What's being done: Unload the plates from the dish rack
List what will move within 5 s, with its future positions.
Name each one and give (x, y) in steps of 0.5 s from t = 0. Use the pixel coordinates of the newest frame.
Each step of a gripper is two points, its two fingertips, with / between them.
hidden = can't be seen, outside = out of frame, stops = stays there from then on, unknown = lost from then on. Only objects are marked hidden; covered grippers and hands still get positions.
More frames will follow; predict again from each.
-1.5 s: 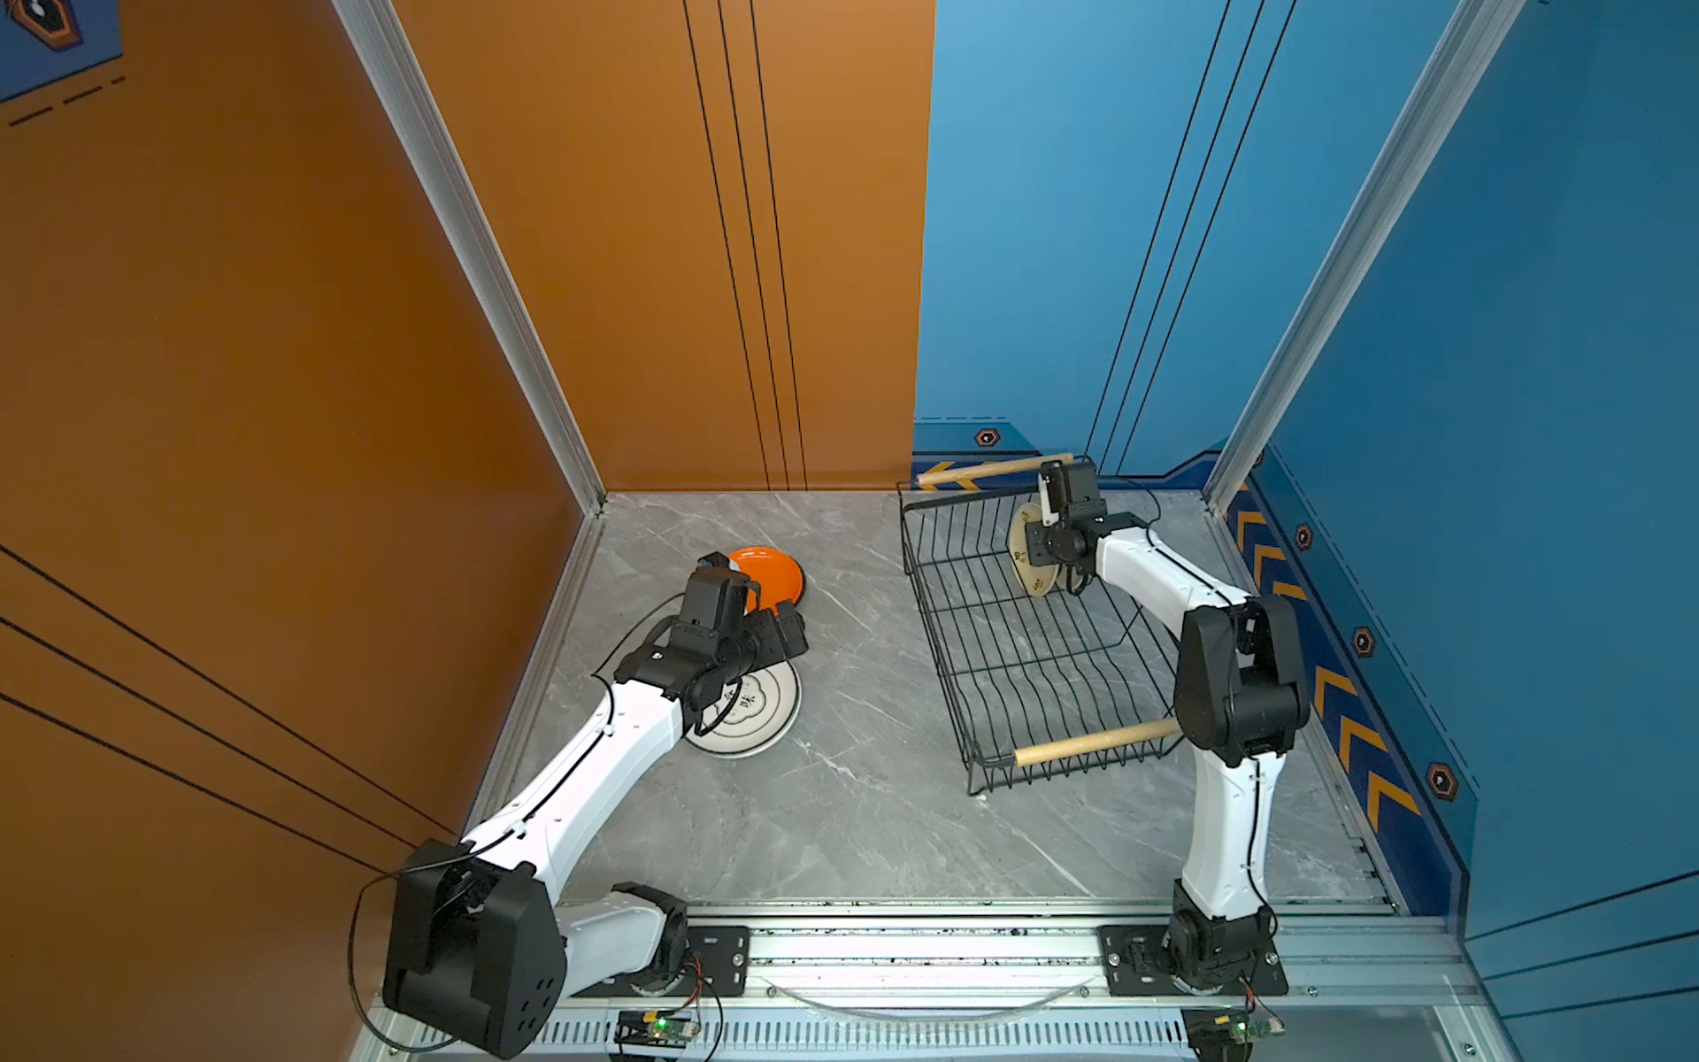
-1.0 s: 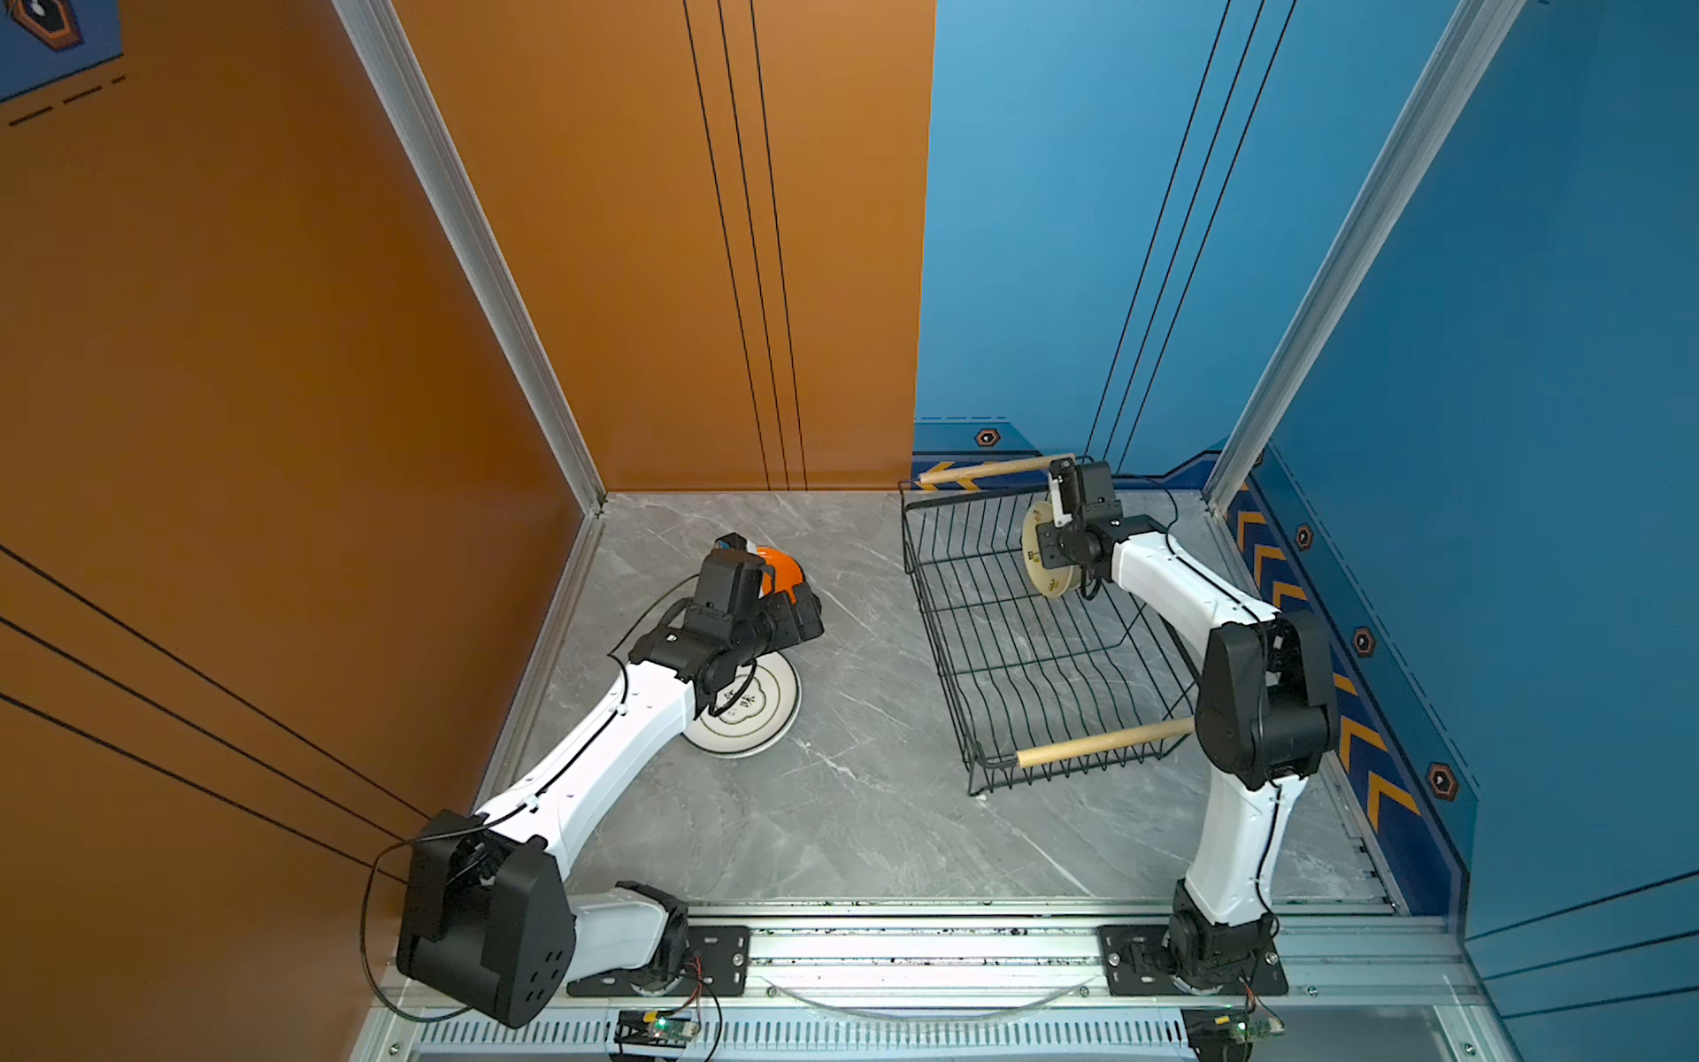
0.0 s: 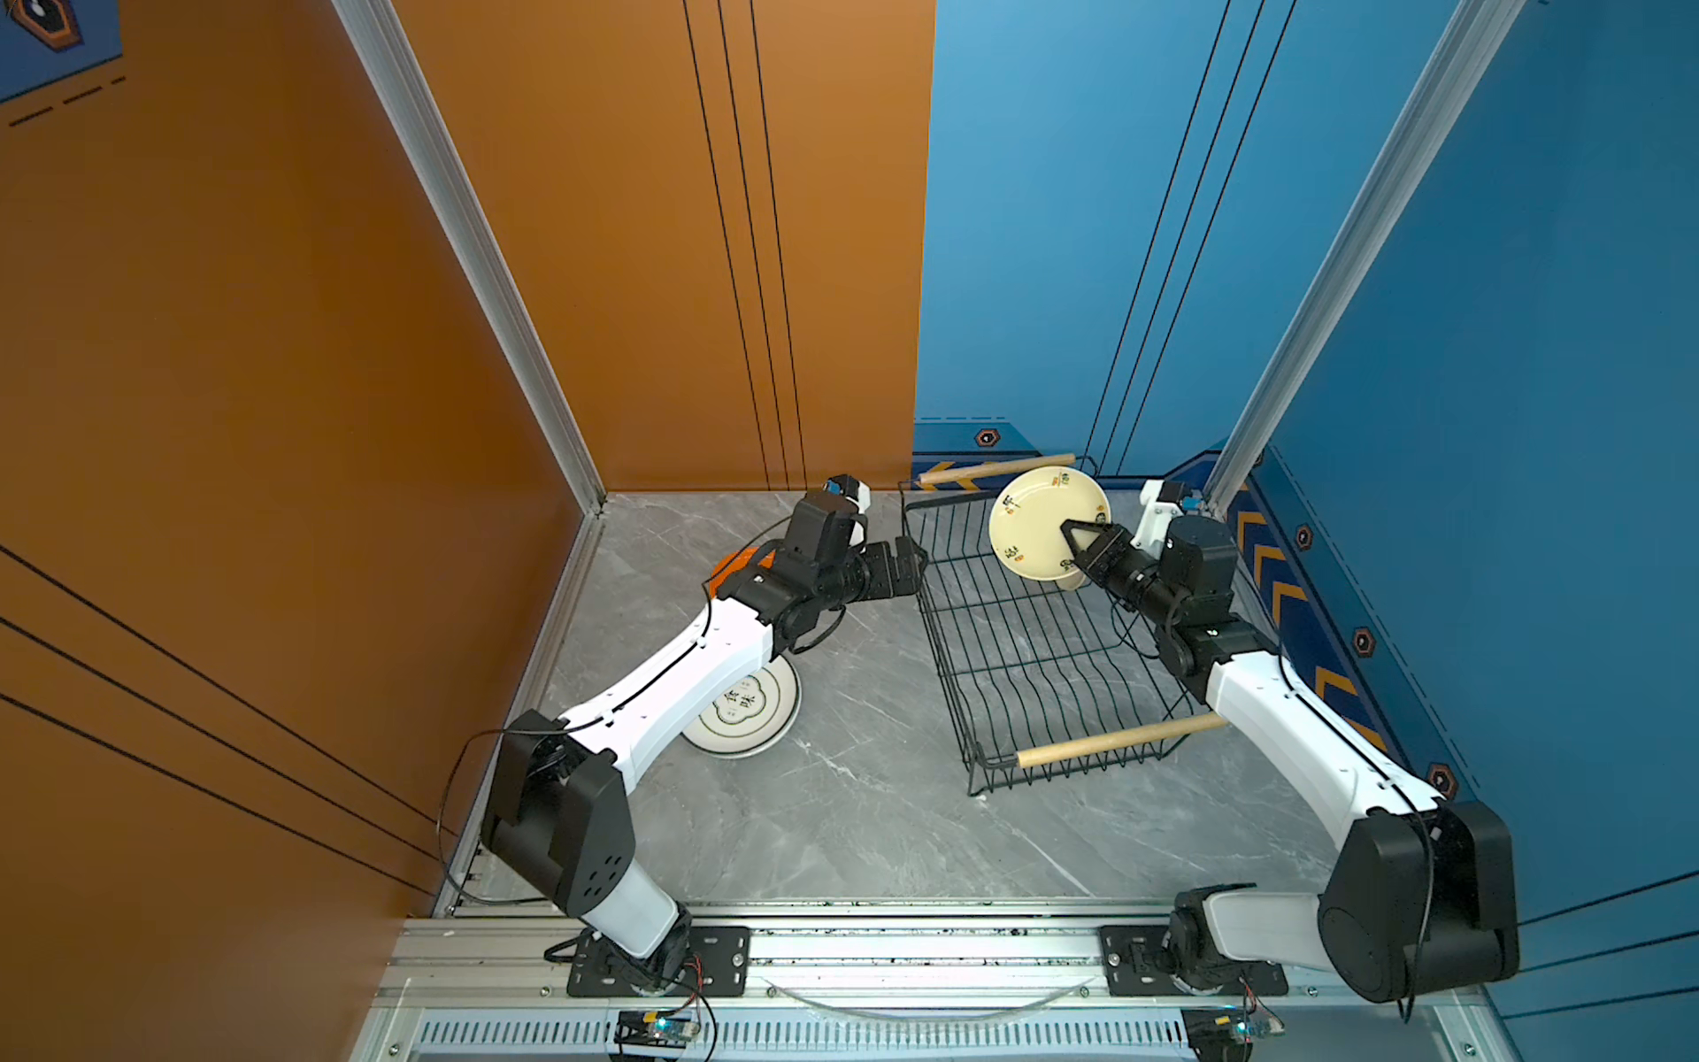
cream plate with small motifs: (1049, 523) (1003, 538) (957, 552) (939, 553) (931, 563) (859, 562) (778, 561) (729, 566) (726, 572) (741, 575) (757, 579)
robot's left gripper: (869, 566)/(928, 558) (899, 564)/(952, 555) (907, 558)/(932, 550) (904, 558)/(910, 555) (898, 560)/(901, 559) (838, 556)/(841, 555) (740, 573)/(743, 571) (691, 575)/(694, 573) (691, 573)/(694, 571) (694, 578)/(703, 571) (698, 588)/(710, 580)
robot's right gripper: (1066, 527)/(1068, 530) (994, 555)/(996, 558) (964, 560)/(965, 563) (952, 557)/(954, 560) (934, 555)/(944, 574) (942, 544)/(976, 576) (1015, 549)/(1086, 553) (1055, 560)/(1131, 555) (1043, 575)/(1116, 569) (1032, 583)/(1102, 577) (1027, 589)/(1095, 585)

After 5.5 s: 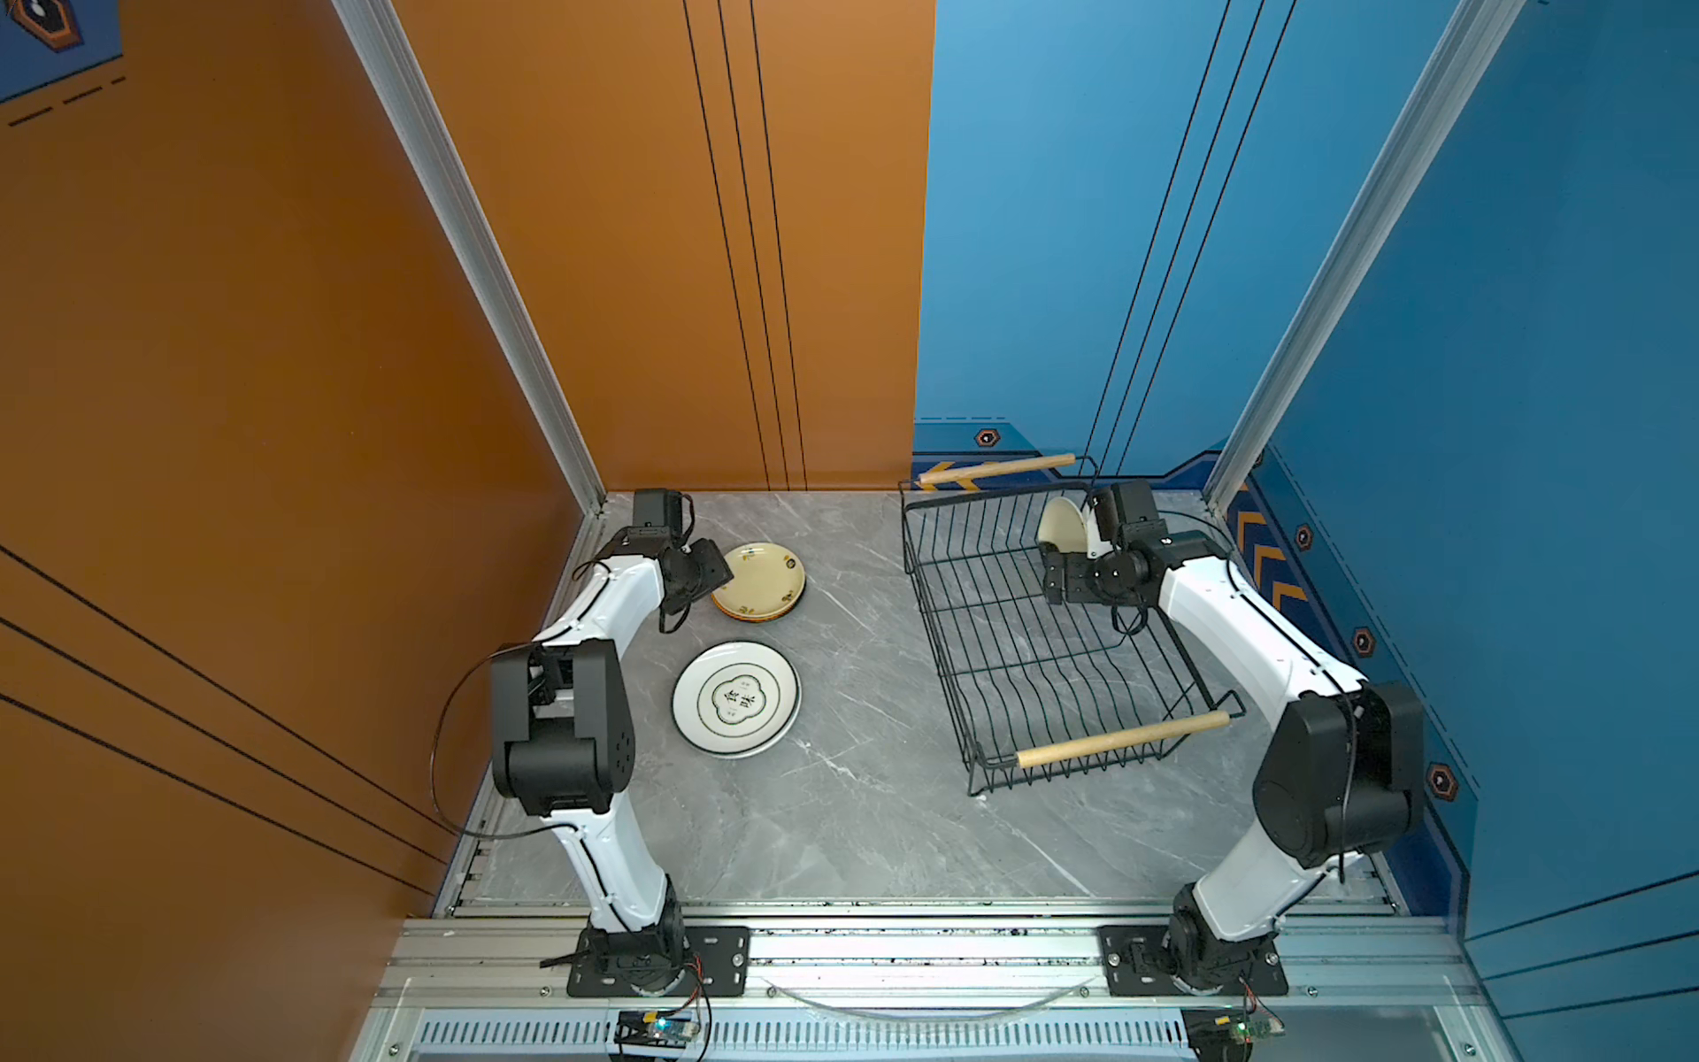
cream plate with dark patch: (1062, 544) (1062, 544) (1062, 544) (1061, 544) (1060, 542) (1067, 536) (1079, 524) (1062, 511) (969, 541) (916, 552) (907, 557)
robot's left gripper: (695, 589)/(727, 569) (702, 604)/(747, 581) (731, 626)/(787, 608) (741, 621)/(800, 604) (749, 621)/(810, 605) (763, 617)/(823, 602) (777, 585)/(837, 570) (827, 566)/(887, 558) (855, 557)/(911, 548) (864, 559)/(905, 549) (875, 557)/(887, 553)
robot's right gripper: (1048, 584)/(1113, 586) (1045, 550)/(1100, 550) (1051, 545)/(1094, 544) (1055, 546)/(1077, 545) (1070, 543)/(1076, 543) (1077, 547)/(1083, 547) (1102, 524)/(1109, 524) (1075, 513)/(1080, 515) (965, 551)/(967, 555) (917, 562)/(919, 565) (902, 558)/(903, 562)

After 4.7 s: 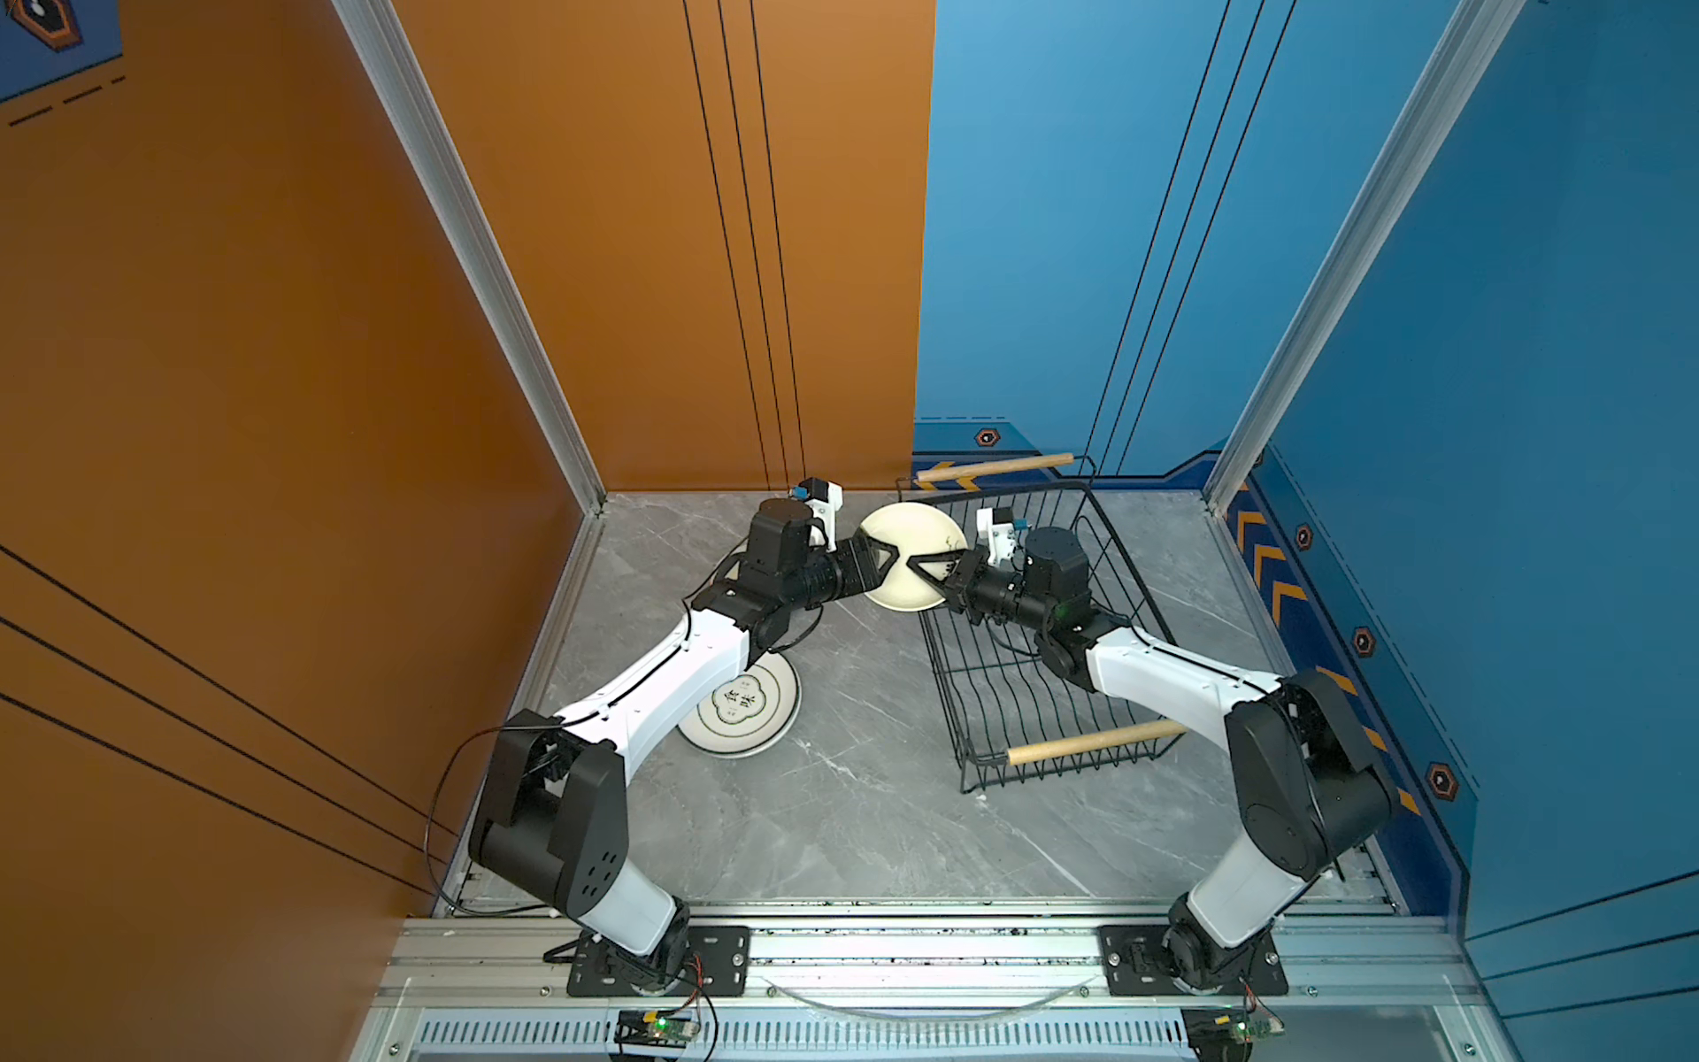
cream plate with dark patch: (910, 555) (904, 559) (892, 562) (810, 555) (727, 552) (732, 557) (735, 560) (735, 560) (737, 562) (742, 570) (748, 575)
robot's left gripper: (873, 559)/(897, 552) (875, 553)/(883, 550) (871, 558)/(874, 557) (778, 556)/(782, 554) (703, 554)/(708, 551) (708, 557)/(712, 555) (711, 563)/(715, 560) (711, 562)/(715, 560) (717, 562)/(721, 560) (715, 575)/(723, 568) (713, 587)/(726, 577)
robot's right gripper: (911, 564)/(912, 568) (897, 556)/(901, 565) (884, 546)/(901, 578) (930, 529)/(984, 547) (1020, 564)/(1094, 555) (1027, 595)/(1098, 581) (1016, 609)/(1085, 595) (1002, 617)/(1069, 603) stops

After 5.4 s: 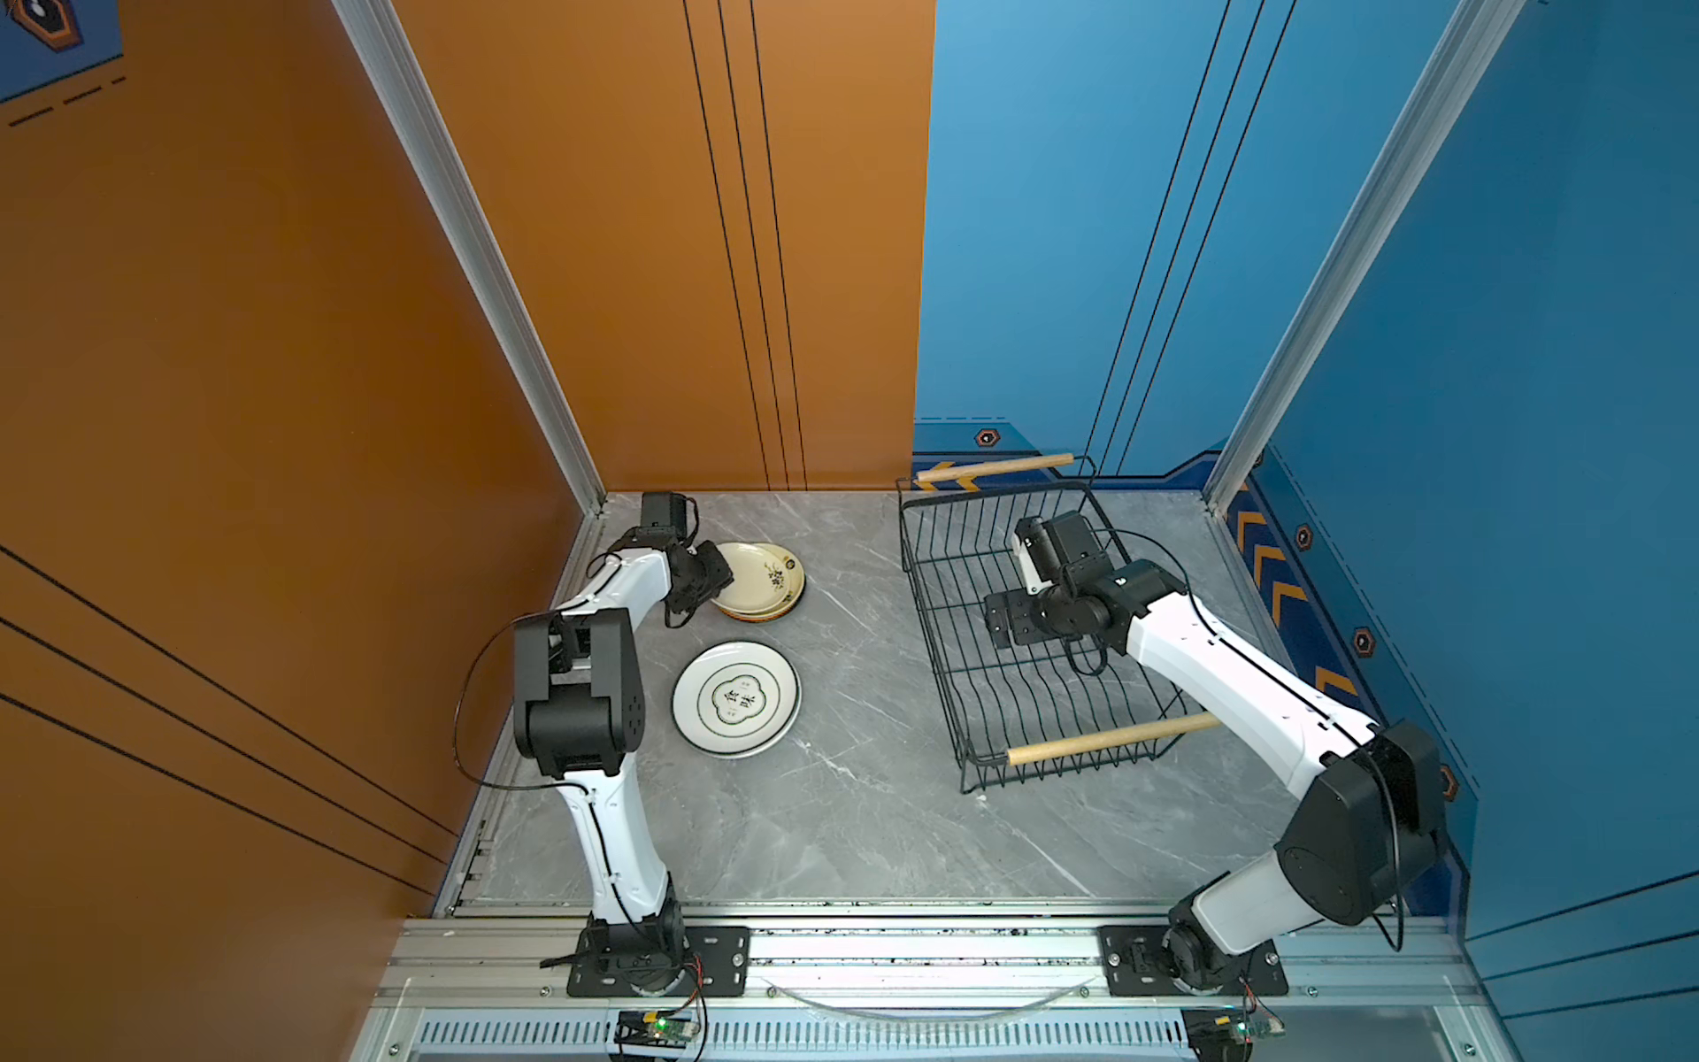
black wire dish rack: (1038, 624) (1038, 624) (1038, 624) (1038, 624) (1038, 624) (1038, 624) (1036, 624) (1022, 622) (990, 618) (972, 616) (972, 616)
robot's left gripper: (710, 590)/(729, 576) (707, 603)/(739, 581) (719, 591)/(758, 571) (703, 602)/(754, 584) (667, 585)/(730, 563) (695, 622)/(762, 602) (684, 636)/(752, 614) (667, 644)/(735, 620) (649, 643)/(718, 625) (647, 636)/(716, 622) (652, 646)/(719, 637)
robot's right gripper: (991, 622)/(1057, 609) (992, 620)/(1058, 608) (996, 620)/(1061, 609) (1012, 614)/(1077, 607) (1114, 560)/(1184, 575) (1194, 572)/(1253, 614) (1188, 605)/(1245, 648) (1153, 625)/(1212, 662) (1090, 641)/(1152, 660) (1083, 636)/(1147, 642) (1090, 620)/(1156, 623)

